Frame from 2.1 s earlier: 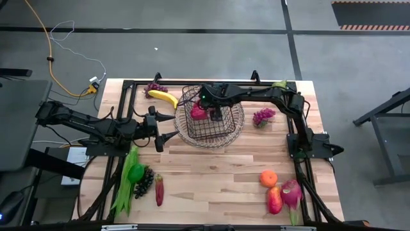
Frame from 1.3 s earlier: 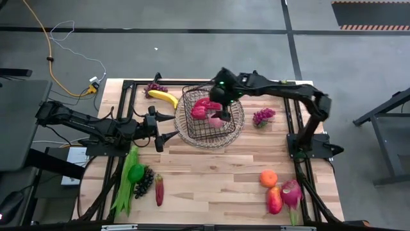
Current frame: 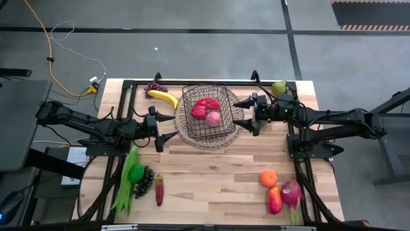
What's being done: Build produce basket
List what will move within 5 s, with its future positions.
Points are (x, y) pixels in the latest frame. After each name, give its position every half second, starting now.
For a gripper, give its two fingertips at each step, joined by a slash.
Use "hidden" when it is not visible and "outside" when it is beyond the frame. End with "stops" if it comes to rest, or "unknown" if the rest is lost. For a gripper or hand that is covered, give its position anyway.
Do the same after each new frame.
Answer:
orange: (268, 178) (268, 178) (268, 178) (268, 178) (268, 178) (268, 178) (268, 178) (262, 176) (237, 168) (213, 148) (229, 132)
robot's right gripper: (233, 120)/(233, 106) (242, 153)/(245, 143) (261, 166)/(271, 158) (264, 176)/(276, 165) (263, 182)/(276, 171) (263, 184)/(276, 174) (262, 184)/(274, 174) (263, 182)/(272, 172) (227, 179)/(228, 167) (214, 156)/(213, 140) (225, 140)/(226, 125)

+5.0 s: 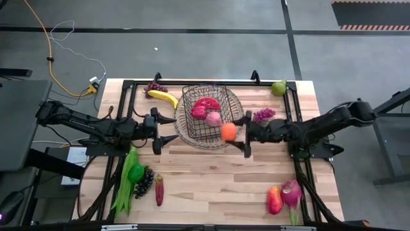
orange: (229, 132) (227, 119) (217, 111) (205, 114) (202, 117) (203, 121) (204, 125) (205, 130) stops
robot's right gripper: (225, 140)/(226, 125) (224, 133)/(226, 118) (211, 117)/(214, 104) (203, 126)/(203, 114) (202, 124)/(202, 111) (201, 128)/(201, 115) (201, 132)/(200, 119) (201, 132)/(201, 116) (215, 133)/(212, 118) (234, 126)/(234, 109) (236, 124)/(236, 109)

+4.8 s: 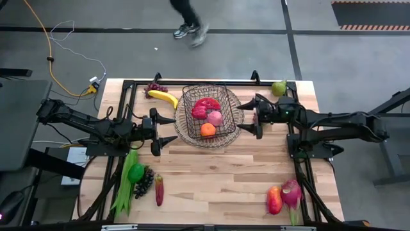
green pear: (279, 88) hidden hidden hidden (279, 90) (279, 90) hidden hidden (249, 101) (239, 119) (237, 124)
robot's right gripper: (237, 125)/(237, 109) (236, 111)/(240, 101) (261, 82)/(277, 82) (271, 81)/(285, 84) (273, 88)/(287, 88) (272, 90)/(286, 90) (273, 90)/(284, 90) (272, 84)/(284, 81) (243, 108)/(250, 100) (241, 131)/(243, 119) (240, 132)/(242, 120)

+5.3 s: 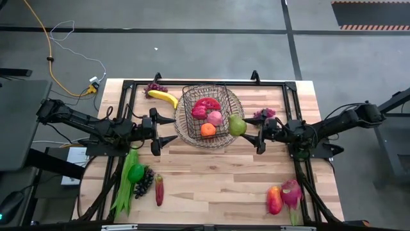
green pear: (236, 125) (225, 115) (214, 106) (211, 103) (212, 103) stops
robot's right gripper: (240, 134)/(242, 121) (232, 124)/(235, 112) (211, 113)/(215, 102) (207, 109)/(212, 99) (208, 103)/(214, 93) (208, 107)/(214, 97) (208, 109)/(215, 95) (213, 116)/(217, 99) (232, 128)/(235, 112) (234, 126)/(238, 111) (235, 126)/(238, 112)

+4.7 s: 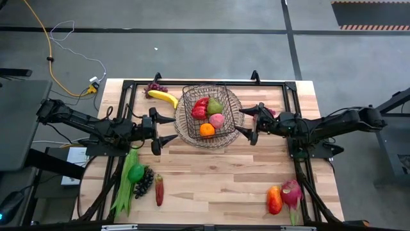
red-yellow mango: (274, 200) (274, 200) (274, 200) (274, 200) (274, 200) (274, 200) (274, 199) (274, 198) (260, 193) (208, 173) (210, 147)
robot's right gripper: (234, 126)/(238, 111) (234, 128)/(238, 112) (234, 128)/(238, 112) (234, 131)/(240, 119) (259, 184)/(270, 174) (262, 201)/(277, 193) (265, 203)/(281, 195) (263, 199)/(278, 192) (252, 194)/(259, 187) (206, 181)/(204, 171) (206, 152)/(203, 141)

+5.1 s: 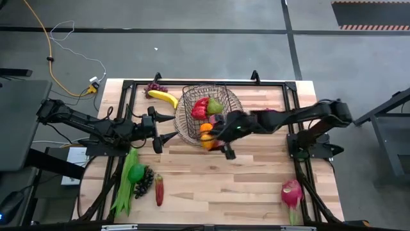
red-yellow mango: (210, 142) (230, 122) (230, 122) (229, 122) (230, 112) (230, 113) (229, 121) (229, 127) (229, 127) (229, 124) (227, 116)
robot's left gripper: (175, 118)/(178, 132) (175, 118)/(178, 132) (175, 118)/(178, 132) (175, 117)/(178, 132) (174, 115)/(178, 129) (175, 118)/(178, 133) (176, 120)/(178, 135) (176, 121)/(178, 136) (177, 121)/(178, 136) (178, 124)/(178, 140) (184, 121)/(187, 135)
robot's right gripper: (209, 149)/(206, 138) (227, 129)/(227, 118) (226, 128)/(226, 117) (225, 127)/(226, 116) (226, 115)/(228, 105) (226, 120)/(227, 110) (226, 127)/(226, 117) (226, 134)/(225, 123) (226, 140)/(225, 129) (223, 131)/(226, 119) (221, 122)/(225, 111)

